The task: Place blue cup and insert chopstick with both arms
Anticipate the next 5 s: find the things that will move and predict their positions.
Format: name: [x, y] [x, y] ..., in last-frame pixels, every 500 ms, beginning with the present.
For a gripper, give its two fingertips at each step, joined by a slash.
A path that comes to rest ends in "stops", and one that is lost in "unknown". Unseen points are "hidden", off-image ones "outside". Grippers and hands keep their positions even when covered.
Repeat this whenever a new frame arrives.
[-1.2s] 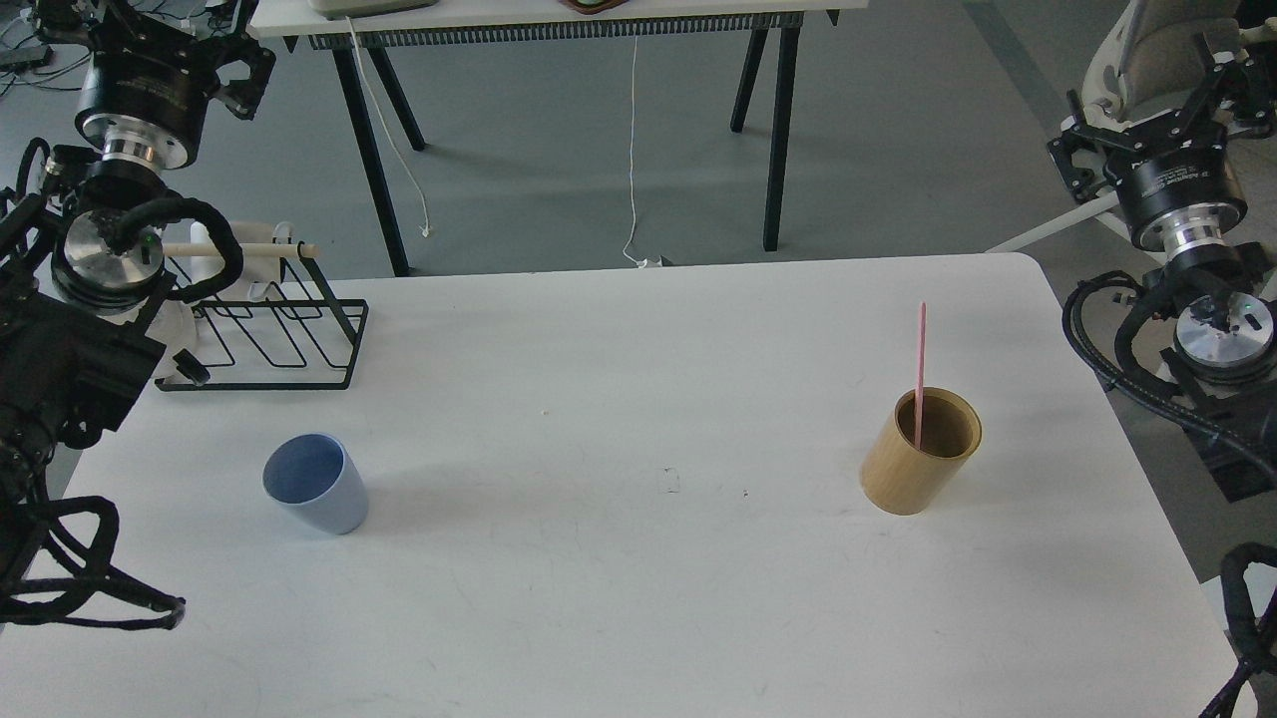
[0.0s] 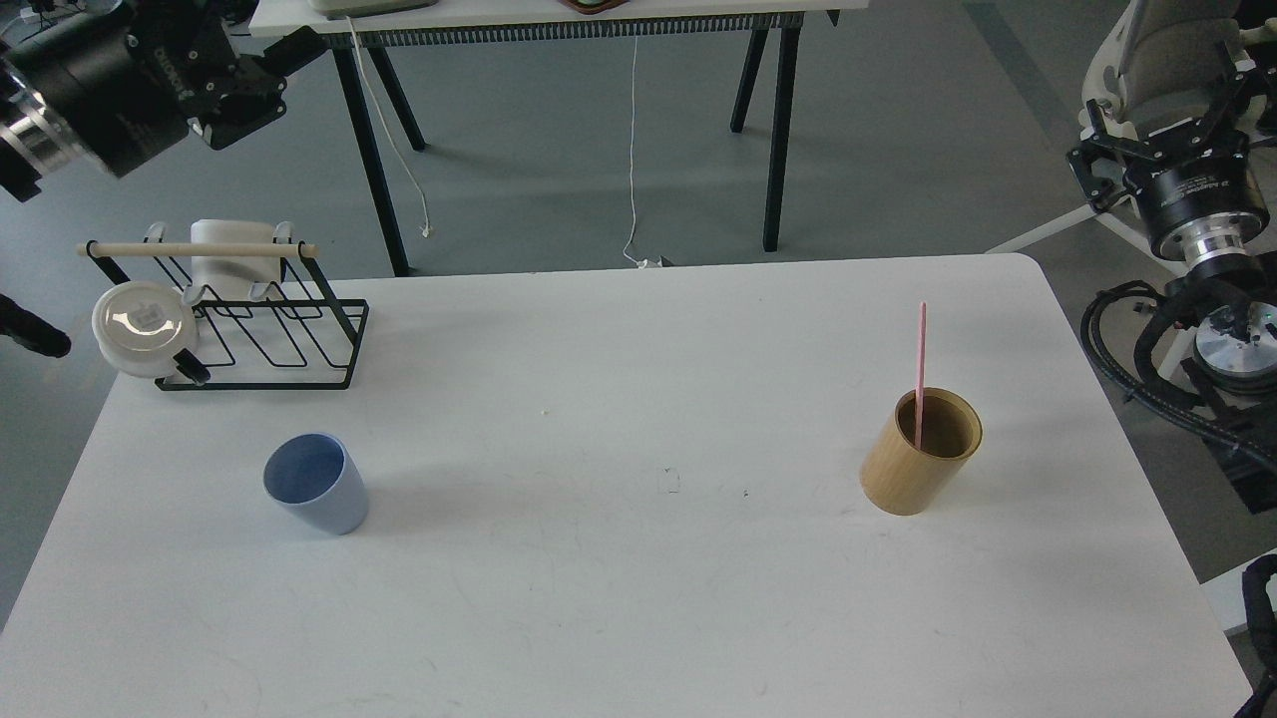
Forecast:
blue cup: [315, 483] [315, 483] [315, 483] [317, 483] [341, 479] [506, 363] [686, 450] [718, 486] stops
robot's left gripper: outside/[321, 37] [347, 284]/[299, 287] [275, 424]/[235, 408] [282, 449]/[261, 439] [301, 452]/[301, 452] [454, 324]/[454, 324] [681, 421]/[681, 420] [711, 444]/[707, 436] [712, 424]/[694, 394] [680, 113]/[627, 136] outside
robot's right gripper: [1214, 50]/[1098, 101] [1216, 58]/[1101, 109] [1222, 63]/[1106, 114] [1224, 63]/[1109, 114] [1226, 65]/[1111, 116] outside/[1133, 42] outside outside outside outside/[1137, 36] [1104, 43]/[1060, 135]

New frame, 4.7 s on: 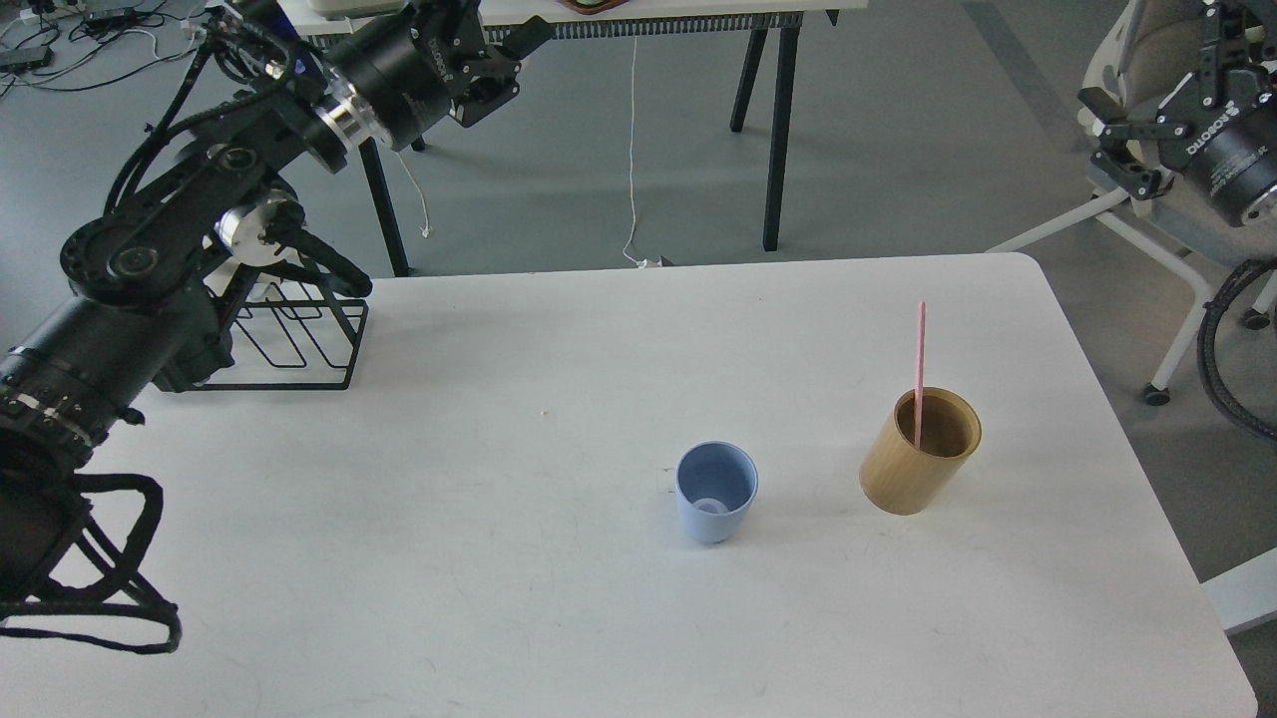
pink chopstick: [920, 397] [920, 397] [920, 397] [920, 397] [920, 397] [930, 395] [960, 368] [942, 353] [847, 378] [752, 403] [726, 421]
robot's left gripper: outside/[555, 40] outside outside outside outside/[302, 3] outside/[295, 6] outside stops
robot's right gripper: outside/[1094, 83] [1012, 110]/[1015, 179] [910, 271]/[959, 265] [902, 360]/[934, 347] [896, 369]/[912, 362] [910, 359]/[912, 358] [946, 335]/[946, 335] [975, 235]/[976, 234] [774, 258]/[775, 258] [719, 365]/[723, 360] [715, 380]/[763, 332]

